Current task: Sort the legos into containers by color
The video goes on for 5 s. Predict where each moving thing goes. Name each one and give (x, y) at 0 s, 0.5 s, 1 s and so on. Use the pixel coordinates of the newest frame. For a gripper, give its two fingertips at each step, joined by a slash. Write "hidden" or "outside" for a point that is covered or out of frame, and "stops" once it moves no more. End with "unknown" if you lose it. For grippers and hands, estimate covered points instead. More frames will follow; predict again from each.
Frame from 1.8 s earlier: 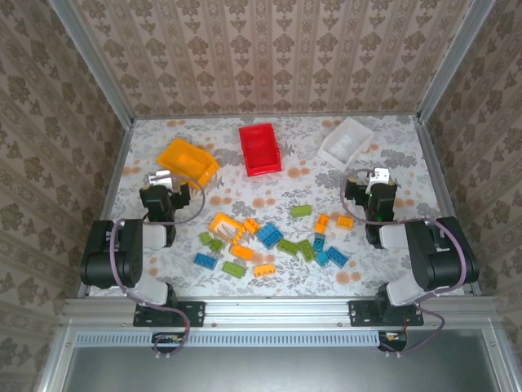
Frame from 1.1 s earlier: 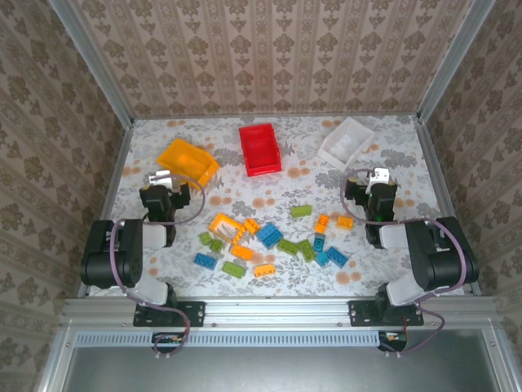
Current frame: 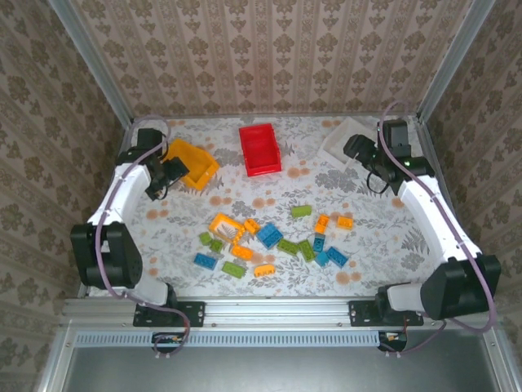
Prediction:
yellow plastic bin: (188, 163) (188, 163) (188, 163) (189, 163) (190, 162) (191, 162) (205, 165) (224, 172) (230, 174) stops
red plastic bin: (260, 149) (260, 149) (260, 149) (263, 150) (267, 150) (271, 151) (279, 165) (277, 175) stops
robot's left gripper: (160, 191)/(180, 175) (171, 187)/(183, 175) (174, 178)/(178, 175) (168, 177)/(185, 166) (172, 183)/(187, 169) (175, 180)/(188, 169) (185, 172)/(189, 170) (204, 174)/(207, 174) (212, 176)/(215, 176) (207, 177)/(220, 177) (205, 162)/(227, 157)
robot's right gripper: (352, 147)/(373, 160) (308, 159)/(330, 168) (285, 155)/(304, 160) (271, 146)/(289, 151) (272, 150)/(283, 153) (283, 155)/(286, 155) (297, 170)/(301, 170) (293, 184)/(297, 184) (290, 177)/(293, 177) (287, 180)/(299, 181) (329, 144)/(349, 153)

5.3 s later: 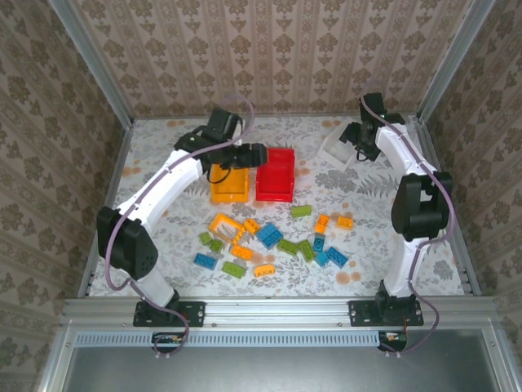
white plastic bin: (346, 143) (343, 142) (337, 146) (325, 173) stops
orange lego brick: (321, 223) (321, 223) (321, 223) (321, 223) (321, 223) (321, 223) (321, 223) (321, 223) hidden (318, 177) (319, 178)
robot's left gripper: (240, 162)/(262, 159) (253, 174)/(273, 171) (251, 178)/(271, 176) (252, 187)/(272, 187) (261, 195)/(283, 197) (263, 210)/(284, 216) (259, 212)/(281, 219) (260, 222)/(283, 229) (258, 218)/(282, 224) (251, 204)/(275, 206) (213, 223)/(233, 218)
robot's right gripper: (347, 142)/(365, 154) (348, 142)/(361, 151) (350, 150)/(353, 151) (340, 177)/(342, 177) (333, 176)/(350, 177) (326, 211)/(344, 218) (322, 217)/(340, 226) (312, 223)/(330, 227) (318, 203)/(326, 204) (319, 175)/(329, 177) (317, 163)/(332, 166)

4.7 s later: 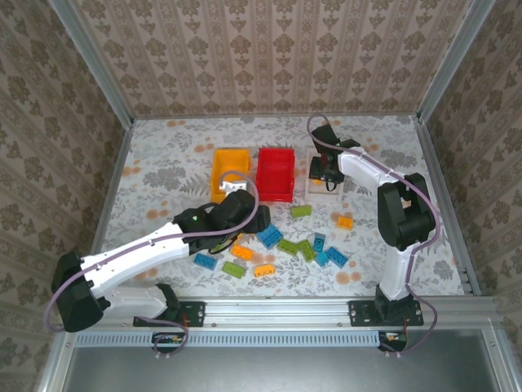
small green lego brick: (216, 245) hidden hidden hidden hidden hidden hidden (234, 185) (235, 189) stops
robot's left gripper: (240, 214)/(263, 213) (192, 236)/(208, 228) (199, 252)/(221, 252) (205, 248)/(223, 249) (213, 245)/(223, 246) (211, 220)/(221, 220) (222, 181)/(231, 181) (222, 182)/(237, 181) (221, 178)/(235, 176) (236, 183)/(248, 183) (267, 229)/(279, 232)
robot's right gripper: (317, 175)/(331, 178) (301, 165)/(316, 165) (275, 232)/(290, 226) (270, 235)/(285, 229) (270, 233)/(285, 228) (275, 224)/(290, 219) (277, 193)/(293, 191) (288, 204)/(305, 204) (327, 227)/(345, 231) (336, 232)/(355, 239) (336, 265)/(358, 268)

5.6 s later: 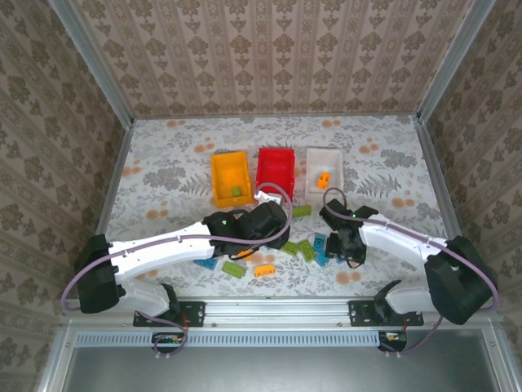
long blue lego brick: (336, 256) (333, 244) (321, 226) (275, 183) (271, 183) stops
robot's left gripper: (272, 228)/(284, 231) (272, 225)/(285, 227) (240, 203)/(255, 202) (220, 192)/(235, 189) (220, 201)/(235, 199) (221, 218)/(234, 216) (210, 243)/(219, 239) (212, 242)/(221, 234) (186, 249)/(195, 238) (185, 249)/(194, 238) (188, 246)/(197, 235)
robot's right gripper: (333, 256)/(352, 259) (337, 243)/(347, 246) (311, 212)/(319, 214) (272, 177)/(280, 178) (271, 173)/(283, 176) (275, 152)/(285, 155) (277, 229)/(289, 226) (259, 236)/(272, 229) (228, 227)/(238, 218) (229, 223)/(236, 216) (231, 220)/(232, 219)

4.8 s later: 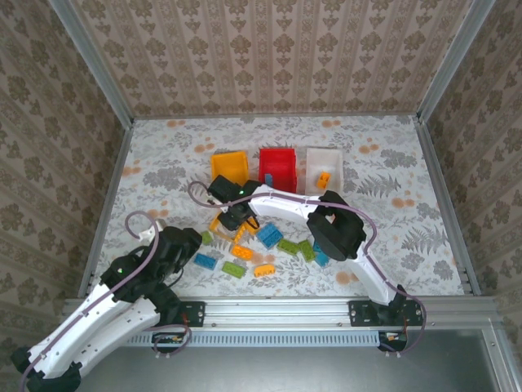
orange lego frame piece: (228, 226) (225, 215) (249, 200) (290, 183) (322, 170) stops
robot's left gripper: (186, 247)/(195, 236) (190, 243)/(199, 232) (216, 216)/(229, 209) (268, 189)/(284, 188) (269, 190)/(285, 189) (268, 191)/(285, 191) (261, 196)/(277, 195) (221, 217)/(237, 213) (189, 242)/(209, 233) (196, 243)/(214, 236) (202, 234)/(210, 231)
robot's right gripper: (229, 223)/(234, 218) (232, 217)/(232, 216) (286, 170)/(287, 170) (340, 160)/(340, 161) (334, 166)/(334, 166) (329, 167)/(334, 167) (326, 153)/(334, 153) (294, 194)/(309, 190) (251, 248)/(267, 238) (239, 250)/(255, 240) (241, 244)/(257, 235)

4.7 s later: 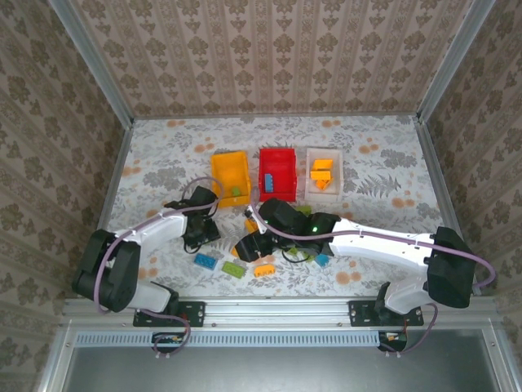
teal lego brick: hidden (319, 242) (319, 242) (319, 242) (319, 242) (318, 240) (318, 238) (312, 229) (298, 209) (284, 189) (288, 185)
robot's left gripper: (201, 242)/(213, 238) (212, 203)/(220, 201) (221, 188)/(229, 187) (223, 189)/(236, 187) (237, 189)/(253, 187) (257, 211)/(271, 212) (256, 212)/(270, 212) (242, 204)/(257, 204) (235, 202)/(250, 201) (233, 204)/(249, 203) (221, 211)/(236, 208)
robot's right gripper: (238, 250)/(255, 240) (251, 217)/(269, 212) (259, 192)/(279, 190) (267, 199)/(287, 199) (311, 224)/(332, 230) (312, 234)/(329, 241) (315, 236)/(325, 240) (300, 198)/(307, 200) (278, 177)/(285, 177) (276, 176)/(287, 177) (279, 166)/(290, 167)

